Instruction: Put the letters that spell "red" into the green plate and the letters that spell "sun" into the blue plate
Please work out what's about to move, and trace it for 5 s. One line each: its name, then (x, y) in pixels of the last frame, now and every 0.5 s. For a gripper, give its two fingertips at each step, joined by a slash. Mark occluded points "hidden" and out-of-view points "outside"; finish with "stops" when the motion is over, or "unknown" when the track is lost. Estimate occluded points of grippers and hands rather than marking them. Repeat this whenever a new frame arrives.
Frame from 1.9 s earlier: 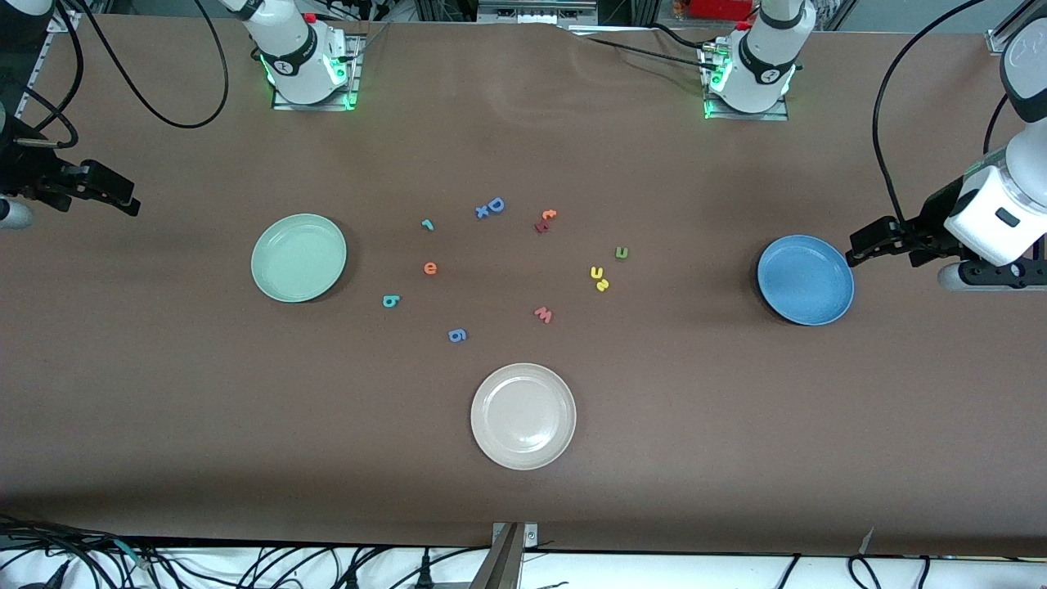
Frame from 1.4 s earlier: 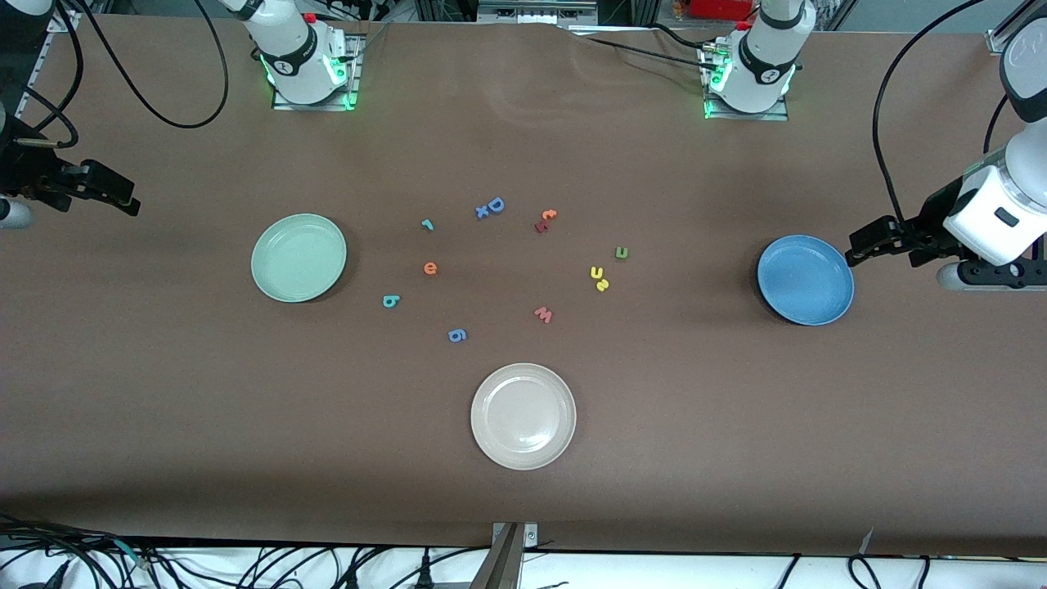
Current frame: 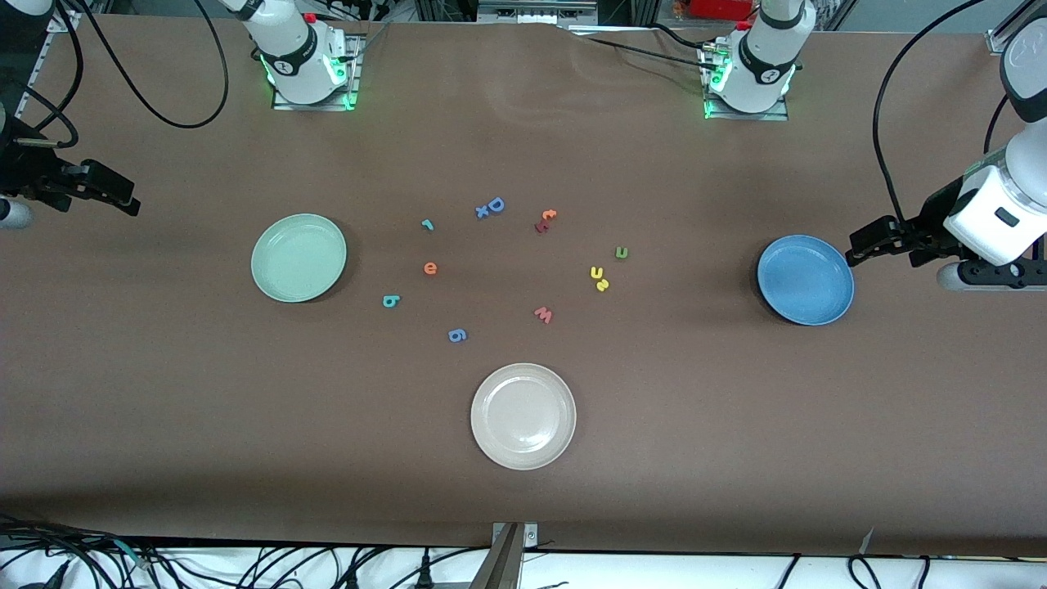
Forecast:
robot's left gripper: (849, 260)/(908, 260) (849, 260)/(908, 260) (849, 260)/(908, 260) (849, 259)/(908, 260) (849, 259)/(908, 260) (842, 251)/(901, 253) (773, 241)/(829, 245) (704, 240)/(756, 242) (667, 238)/(716, 237) (626, 232)/(673, 229) (602, 244)/(647, 240)
robot's right gripper: (72, 207)/(135, 210) (72, 207)/(135, 210) (72, 207)/(135, 210) (72, 207)/(135, 210) (72, 207)/(135, 210) (72, 206)/(135, 210) (74, 205)/(136, 208) (74, 204)/(136, 208) (78, 205)/(141, 208) (169, 239)/(225, 237) (254, 273)/(305, 276)

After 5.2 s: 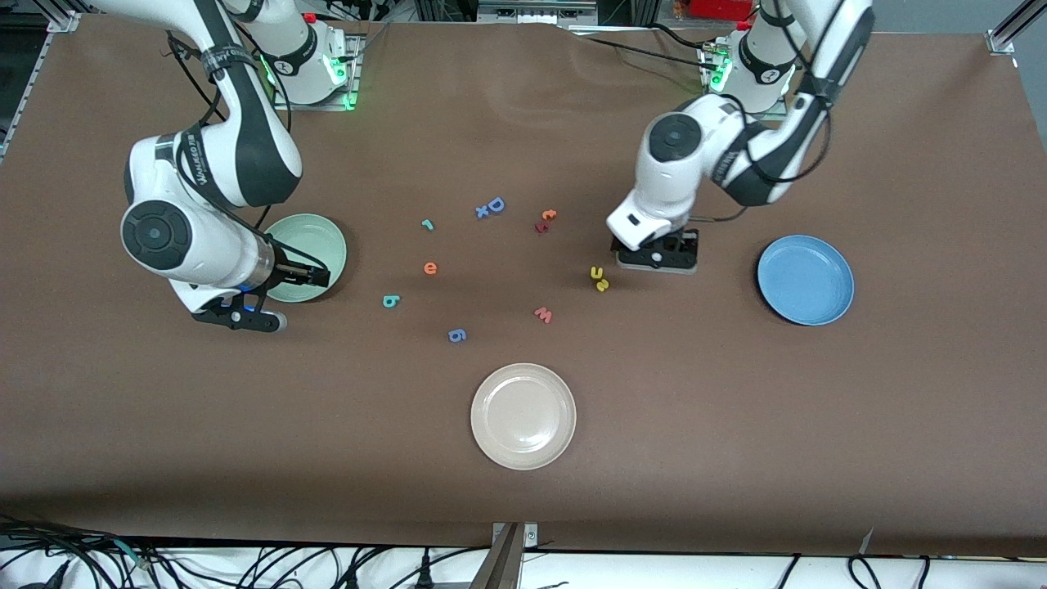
teal letter d: (391, 301) (391, 301) (391, 301) (391, 301) hidden hidden (391, 301) (391, 301) (387, 301) (368, 302) (355, 303)
robot's left gripper: (626, 257)/(672, 261) (632, 245)/(673, 262) (623, 241)/(661, 254) (603, 237)/(639, 243) (607, 243)/(637, 247) (605, 244)/(633, 248) (614, 248)/(627, 250) (618, 253)/(629, 255) (679, 271)/(691, 273) (751, 271)/(763, 275) (784, 266)/(796, 269)
robot's right gripper: (269, 272)/(319, 280) (303, 281)/(347, 294) (331, 289)/(367, 306) (361, 285)/(390, 304) (367, 288)/(394, 307) (379, 289)/(403, 307) (381, 291)/(402, 306) (383, 292)/(401, 305) (387, 295)/(397, 302) (385, 296)/(395, 302) (327, 292)/(340, 296)

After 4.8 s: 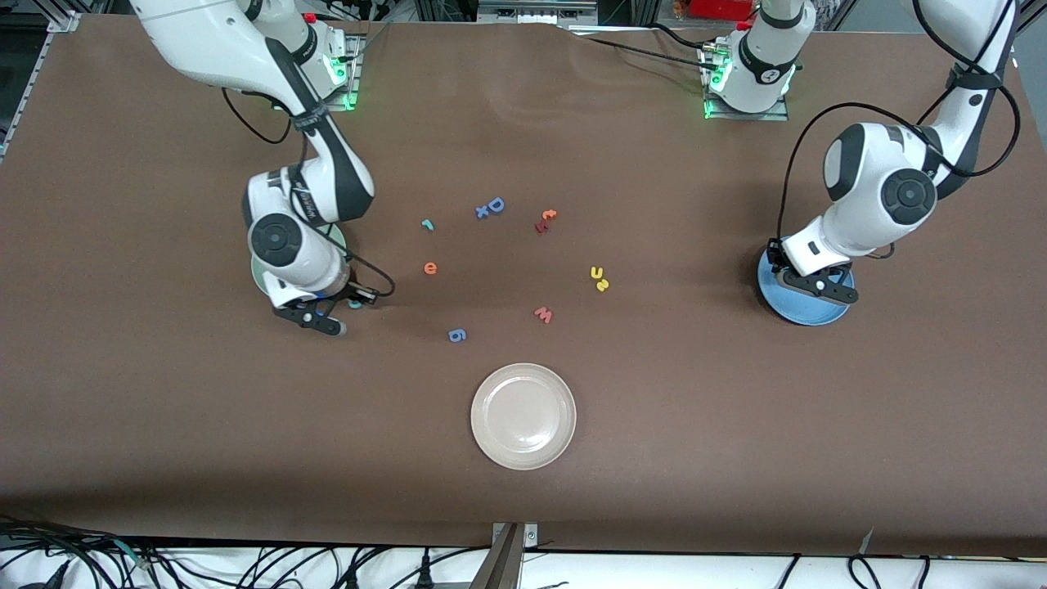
teal letter d: (355, 303) hidden hidden hidden hidden (314, 272) stops
robot's left gripper: (776, 268)/(788, 271) (780, 271)/(791, 274) (774, 277)/(807, 286) (725, 272)/(768, 290) (644, 256)/(688, 262) (592, 265)/(634, 262) (583, 270)/(624, 270) (584, 269)/(621, 269) (581, 270)/(610, 269) (585, 270)/(598, 270) (601, 277)/(612, 279)
robot's right gripper: (350, 295)/(362, 300) (301, 271)/(314, 275) (304, 263)/(319, 267) (297, 260)/(337, 273) (357, 260)/(400, 266) (385, 269)/(417, 273) (412, 267)/(438, 272) (420, 266)/(445, 272) (416, 266)/(438, 272) stops

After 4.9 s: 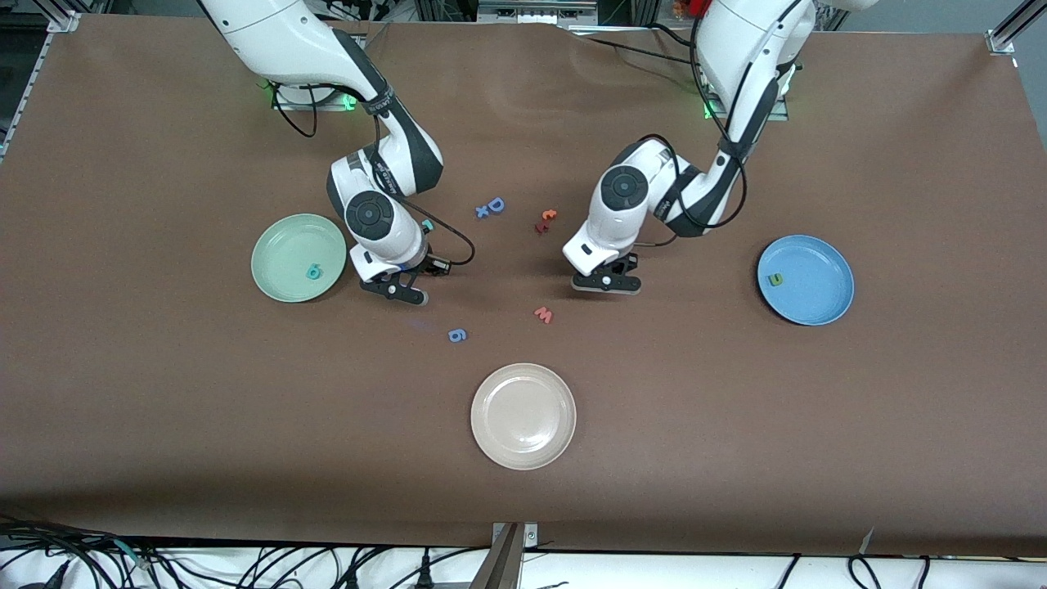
robot's left gripper: (593, 274)/(604, 275) (657, 284)/(669, 286) (749, 300)/(761, 305) (795, 291)/(806, 297) (801, 274)/(816, 283) (765, 279)/(803, 301) (686, 285)/(730, 287) (657, 289)/(701, 293) (625, 298)/(665, 308) (598, 293)/(635, 297) (591, 291)/(626, 293)
robot's right gripper: (422, 269)/(434, 272) (361, 283)/(374, 284) (293, 264)/(306, 263) (287, 249)/(307, 246) (313, 236)/(347, 234) (371, 222)/(402, 221) (403, 218)/(432, 219) (412, 222)/(436, 222) (421, 225)/(438, 225) (426, 226)/(433, 226) (397, 237)/(404, 237)

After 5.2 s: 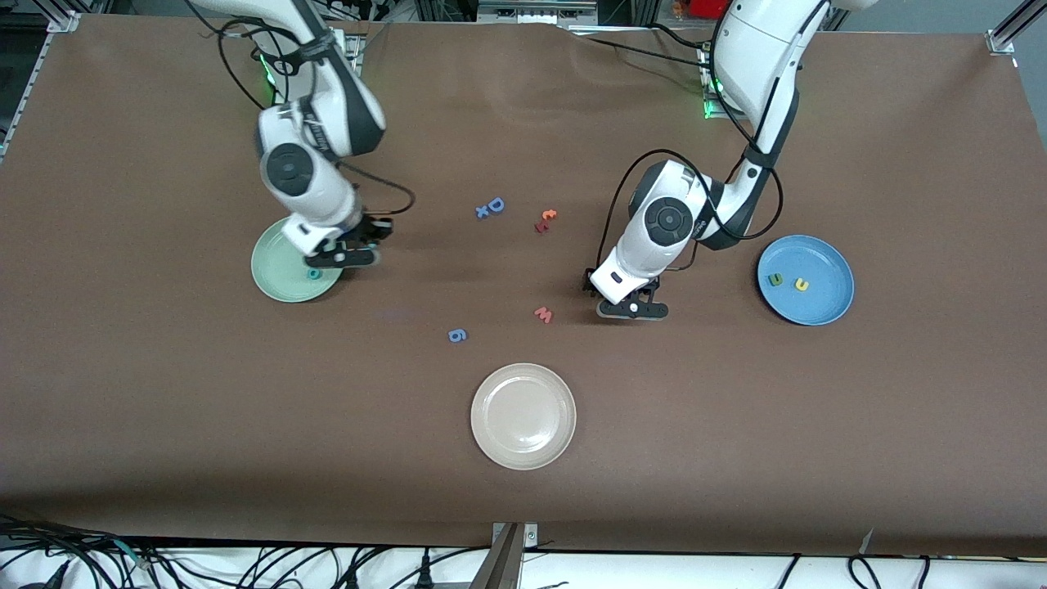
robot's left gripper: (592, 291)/(625, 293) (595, 292)/(623, 293) (601, 293)/(620, 294) (603, 293)/(616, 294) (657, 314)/(670, 317) (753, 319)/(765, 325) (798, 288)/(808, 296) (795, 271)/(822, 293) (833, 270)/(878, 298) (855, 259)/(916, 285) (832, 242)/(893, 242)
robot's right gripper: (366, 241)/(374, 241) (287, 251)/(295, 250) (264, 258)/(278, 256) (255, 262)/(295, 255) (257, 254)/(303, 248) (218, 235)/(276, 226) (140, 203)/(207, 194) (83, 188)/(147, 186) (75, 189)/(143, 187) (73, 188)/(140, 187) (62, 188)/(127, 189)

